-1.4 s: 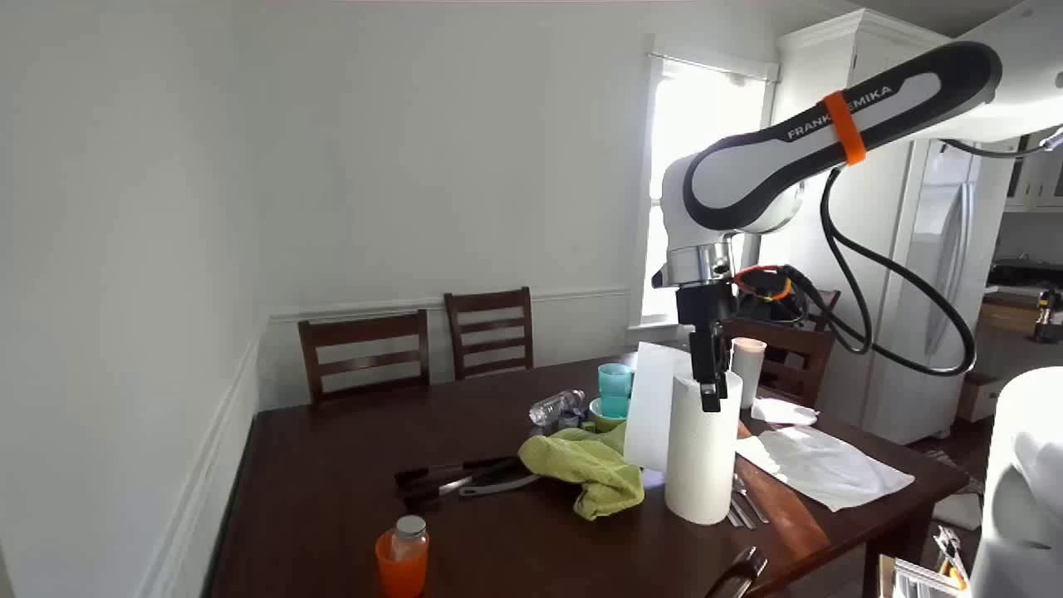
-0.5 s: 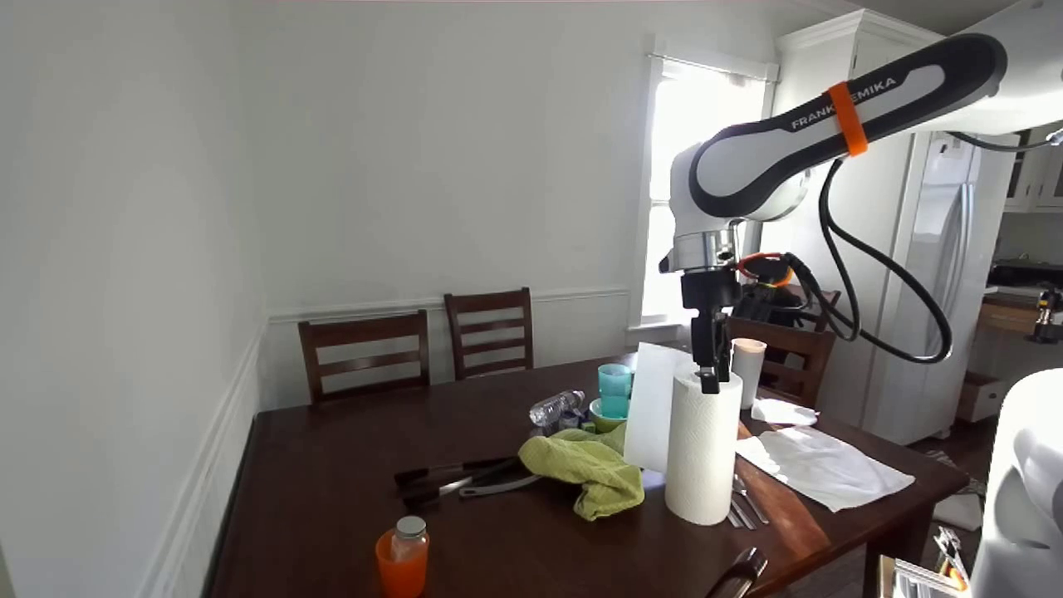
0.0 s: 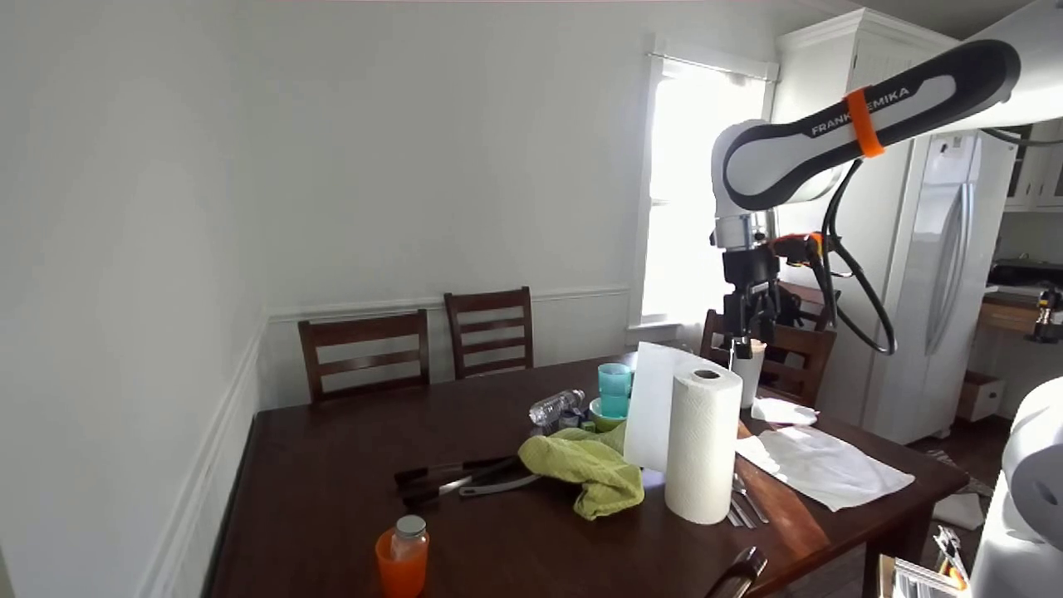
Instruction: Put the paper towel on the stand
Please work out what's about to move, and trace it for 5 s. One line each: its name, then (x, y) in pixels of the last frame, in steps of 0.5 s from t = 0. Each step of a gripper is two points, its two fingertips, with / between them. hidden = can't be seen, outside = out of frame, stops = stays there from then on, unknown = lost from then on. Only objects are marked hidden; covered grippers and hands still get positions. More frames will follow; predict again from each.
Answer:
white paper towel roll: (701, 445) (701, 445) (701, 445) (701, 445) (701, 445) (701, 445) (694, 436) (687, 426) (679, 389) (689, 321) (700, 279)
gripper: (767, 343)/(745, 357) (776, 343)/(752, 357) (772, 336)/(745, 349) (779, 348)/(748, 360) (764, 357)/(730, 366) (745, 370)/(709, 374) (734, 378)/(707, 379) (717, 378)/(709, 378) (707, 326)/(702, 326) (717, 251)/(712, 250) (730, 218)/(724, 218)

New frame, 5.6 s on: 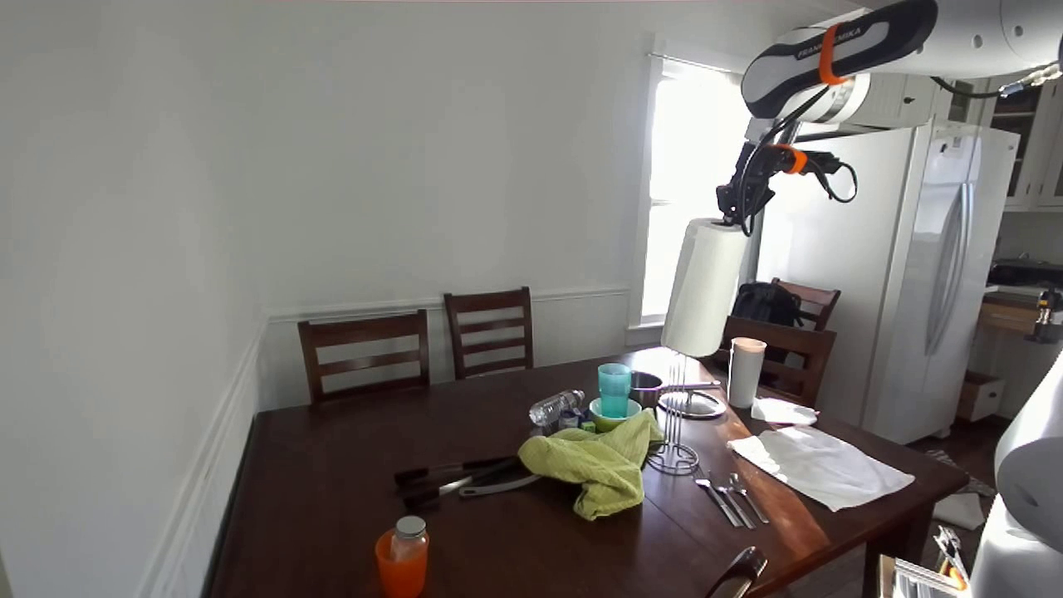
white paper towel roll: (704, 287) (696, 292) (690, 303) (687, 303) (687, 292) (687, 283) (686, 286) (684, 289) (684, 287) (682, 289) (679, 305)
gripper: (734, 232)/(729, 232) (727, 238)/(722, 238) (721, 248)/(716, 247) (718, 253)/(713, 253) (715, 232)/(711, 231) (719, 229)/(715, 228) (718, 236)/(713, 235) (716, 234)/(711, 234) (715, 231)/(711, 230) (714, 233)/(709, 232) (707, 250)/(703, 249)

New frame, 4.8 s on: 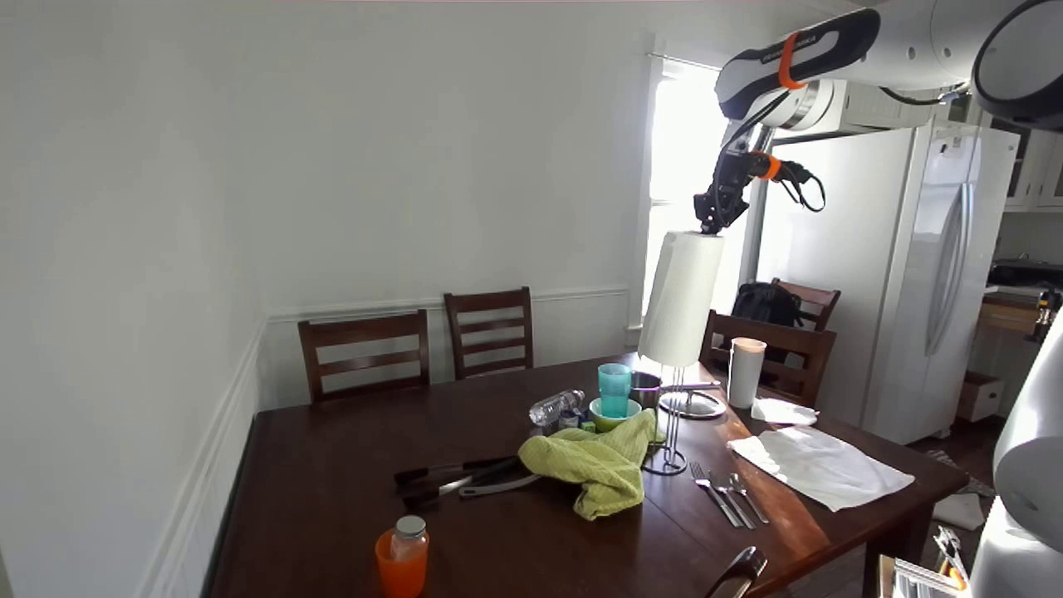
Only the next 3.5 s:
white paper towel roll: (681, 299) (676, 315) (676, 331) (674, 364) (672, 397) (671, 410) stops
gripper: (710, 242)/(706, 242) (704, 259)/(699, 258) (704, 274)/(699, 274) (712, 277)/(692, 276) (717, 266)/(687, 263) (726, 253)/(697, 249) stops

